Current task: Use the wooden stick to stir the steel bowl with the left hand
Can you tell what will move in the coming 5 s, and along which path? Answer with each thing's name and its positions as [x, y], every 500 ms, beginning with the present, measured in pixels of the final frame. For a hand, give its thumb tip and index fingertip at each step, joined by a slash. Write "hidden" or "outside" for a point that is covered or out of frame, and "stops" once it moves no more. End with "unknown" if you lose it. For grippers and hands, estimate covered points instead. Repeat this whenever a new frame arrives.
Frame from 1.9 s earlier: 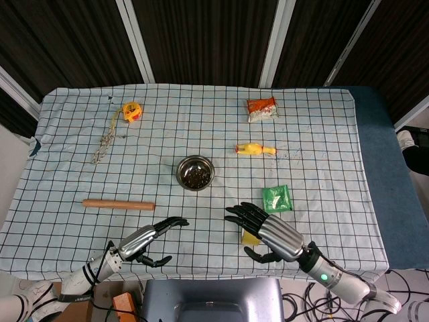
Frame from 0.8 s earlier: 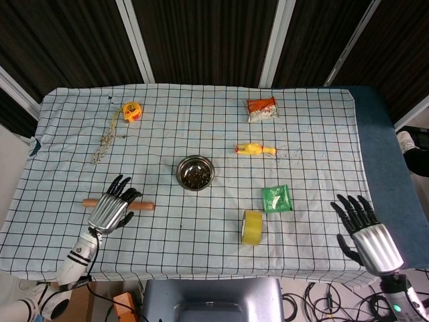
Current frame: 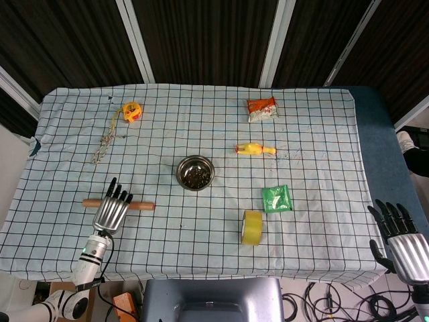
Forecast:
wooden stick: [119, 205] [119, 205] [121, 204] [117, 190] [112, 186] [110, 197] [108, 206] [104, 206] [104, 205] [103, 209] [103, 209]
left robot hand: [124, 209]/[132, 195] [125, 209]/[133, 197] [127, 208]/[136, 195] [123, 194]/[116, 180] [116, 190]/[107, 177] [112, 201]/[106, 185] [109, 209]/[107, 198] [107, 209]/[105, 192] [109, 209]/[106, 185] [110, 203]/[103, 190] [108, 202]/[99, 198]
right robot hand: [371, 240]/[368, 207] [373, 242]/[369, 208] [372, 243]/[367, 209] [370, 244]/[364, 211] [368, 245]/[362, 212] [369, 246]/[363, 212] [370, 246]/[364, 211] [370, 245]/[365, 211] [371, 246]/[365, 212] stops

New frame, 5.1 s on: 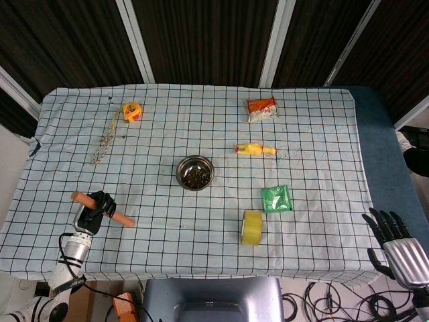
wooden stick: [103, 209] [107, 188] [148, 154] [187, 155] [193, 163] [195, 164] [196, 164] [195, 158] [163, 177] [128, 202] [124, 212]
left robot hand: [107, 202]/[98, 199] [115, 181]/[104, 182] [159, 146]/[149, 146] [198, 151]/[190, 146] [206, 158]/[199, 153] [208, 159]/[201, 155] [209, 160]/[202, 156] [210, 158]/[202, 152] [176, 182]/[174, 171] [144, 211]/[145, 199] [143, 223]/[148, 197]
right robot hand: [369, 249]/[363, 215] [369, 249]/[362, 215] [373, 248]/[366, 213] [382, 245]/[377, 210] [386, 244]/[382, 208] [387, 244]/[384, 208] [390, 243]/[388, 207] [391, 244]/[389, 208] [383, 248]/[379, 213] [378, 252]/[372, 216] [378, 253]/[372, 217]

